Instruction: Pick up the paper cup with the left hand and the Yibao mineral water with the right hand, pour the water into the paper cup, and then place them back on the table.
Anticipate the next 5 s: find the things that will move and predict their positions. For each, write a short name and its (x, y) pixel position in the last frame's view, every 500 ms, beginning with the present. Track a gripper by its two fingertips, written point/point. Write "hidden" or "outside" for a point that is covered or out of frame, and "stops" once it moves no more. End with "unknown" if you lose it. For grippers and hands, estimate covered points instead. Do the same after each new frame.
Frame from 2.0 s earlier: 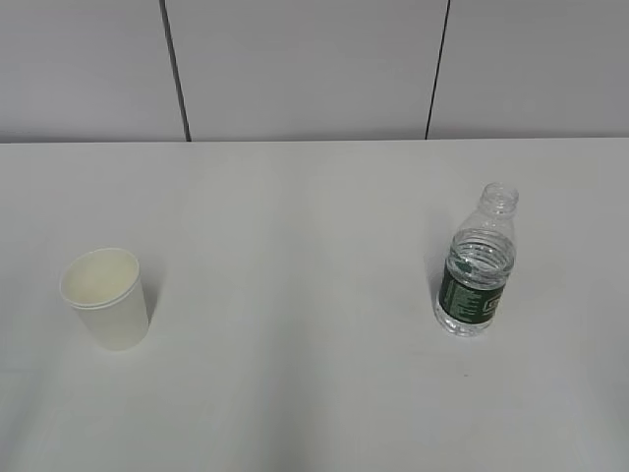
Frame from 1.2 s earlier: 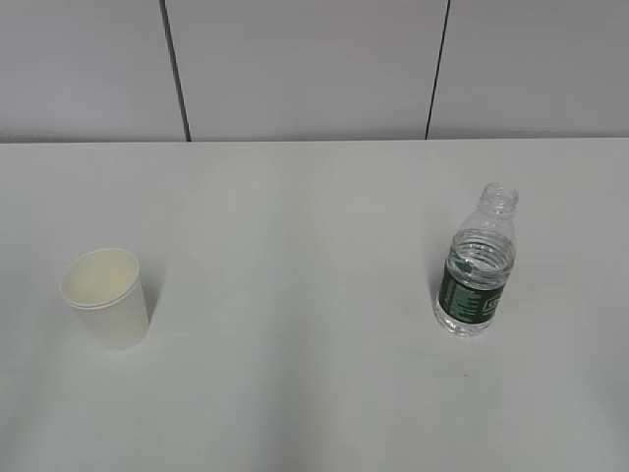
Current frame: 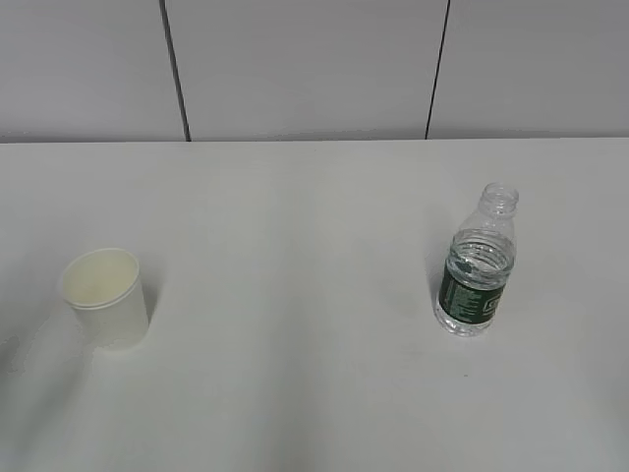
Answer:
robot's left gripper: outside outside/(42, 314) (14, 320)/(68, 334) (39, 319)/(90, 334) (55, 316)/(106, 328) (60, 300)/(121, 315) (75, 330)/(131, 345) (88, 302)/(141, 314) (93, 293)/(141, 302) (101, 305)/(147, 316) (99, 299)/(146, 309)

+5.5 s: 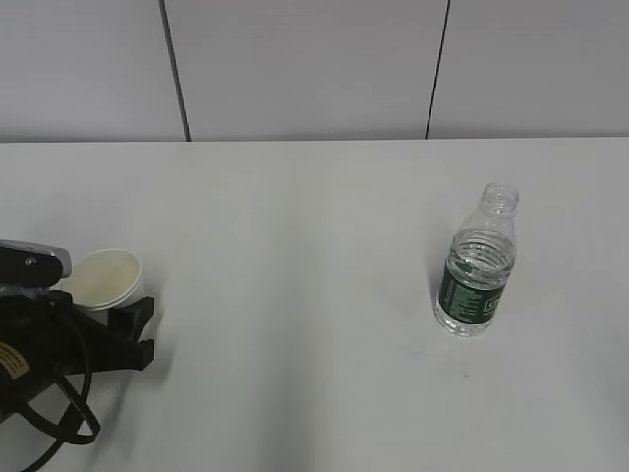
white paper cup: (109, 298) (125, 301) (153, 298) (187, 258) (229, 265) (245, 256) (259, 264) stops
robot's left gripper: (107, 299)/(145, 308) (120, 301)/(149, 309) (155, 296)/(184, 310) (189, 256)/(219, 272) (229, 262)/(257, 282) (244, 250)/(271, 270) (262, 262)/(289, 285) stops
robot's right gripper: outside outside outside outside outside outside outside outside outside (581, 241)/outside (523, 278)/(572, 251)

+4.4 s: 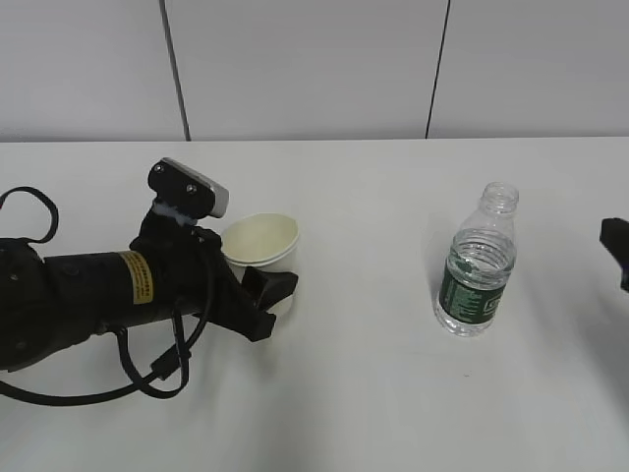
green-labelled water bottle: (478, 264) (478, 264) (478, 264) (478, 264) (478, 264) (478, 264) (477, 263) (470, 259) (442, 245) (398, 212) (336, 186)
robot's right gripper: (606, 228)/outside (536, 270)/(587, 246) (492, 285)/(537, 263) (475, 286)/(519, 266) (460, 287)/(502, 267) (447, 298)/(487, 278) (442, 289)/(480, 268) (444, 283)/(471, 267) (431, 281)/(457, 263) (371, 234)/(396, 215) (319, 208)/(342, 183)

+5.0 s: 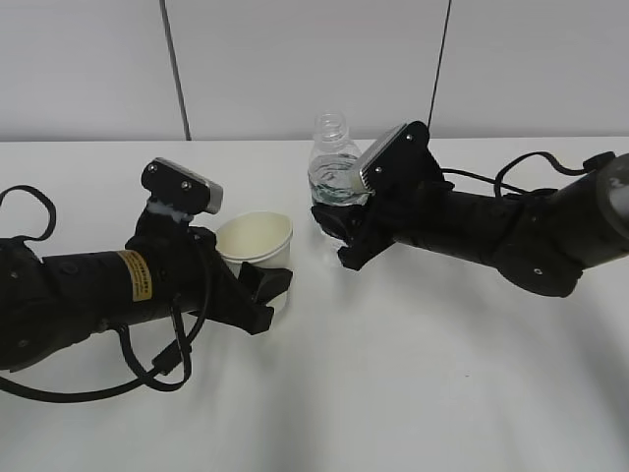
white paper cup: (255, 262) (262, 260) (266, 269) (269, 278) (268, 282) (270, 283) (272, 282) (274, 285) (276, 288) stops
green-labelled water bottle: (336, 186) (332, 181) (332, 184) (331, 186) (329, 183) (328, 180) stops
robot's left gripper: (254, 260)/(282, 279) (261, 258)/(288, 279) (266, 266)/(291, 290) (265, 273)/(290, 299) (265, 275)/(289, 302) (267, 276)/(291, 304) (271, 272)/(294, 300) (273, 275)/(296, 304) (275, 279)/(297, 309) stops
robot's right gripper: (319, 208)/(342, 183) (318, 204)/(336, 172) (322, 206)/(332, 169) (322, 198)/(329, 160) (325, 194)/(329, 156) (327, 186)/(328, 148) (327, 177)/(327, 140) stops

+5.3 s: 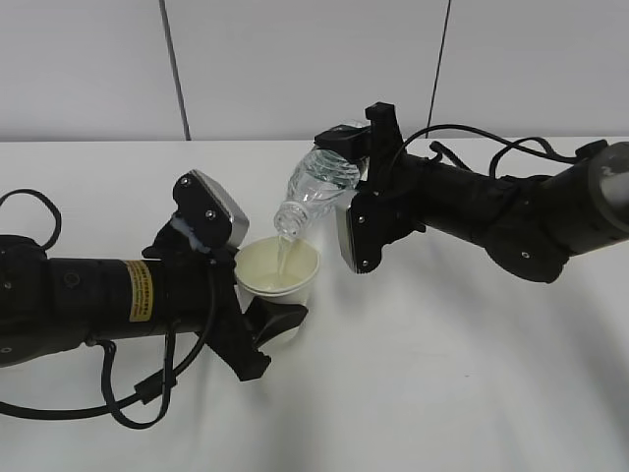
white paper cup: (276, 291) (276, 291) (275, 289) (269, 279) (241, 249) (185, 208) (164, 195) (173, 215) (174, 221) stops
green-labelled water bottle: (324, 176) (324, 176) (325, 175) (329, 168) (337, 148) (345, 127) (351, 132) (357, 144) (362, 148) (365, 149) (373, 152)
robot's left gripper: (275, 280)/(297, 312) (275, 280)/(296, 312) (275, 281)/(296, 312) (268, 272)/(292, 300) (243, 244)/(271, 265) (178, 209)/(208, 222) (167, 199)/(197, 211) (175, 221)/(203, 232) (175, 220)/(204, 231) (173, 222)/(204, 234) (162, 237)/(199, 249)
robot's right gripper: (329, 173)/(326, 138) (329, 173)/(325, 137) (329, 173)/(325, 137) (325, 173)/(330, 134) (323, 160)/(347, 131) (325, 150)/(354, 134) (326, 150)/(355, 136) (335, 174)/(364, 160) (339, 177)/(368, 164) (341, 175)/(370, 163) (347, 176)/(377, 165)

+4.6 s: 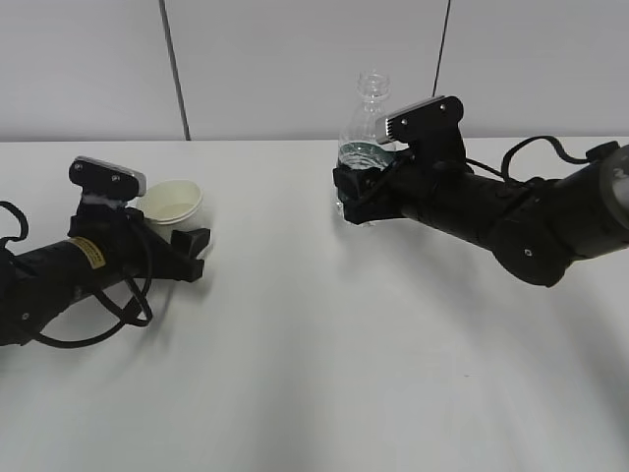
green-labelled water bottle: (366, 149) (375, 153) (406, 157) (408, 171) (408, 181) stops
robot's left gripper: (172, 223)/(204, 236) (159, 239)/(197, 250) (105, 220)/(151, 229) (49, 170)/(104, 173) (47, 173)/(102, 177) (26, 216)/(83, 218) outside/(26, 302) outside outside outside outside
robot's right gripper: (341, 175)/(370, 163) (350, 176)/(380, 165) (381, 177)/(413, 172) (384, 199)/(420, 192) (382, 211)/(425, 202) (399, 260)/(444, 251) (454, 299)/(506, 285) (624, 290)/outside outside outside outside

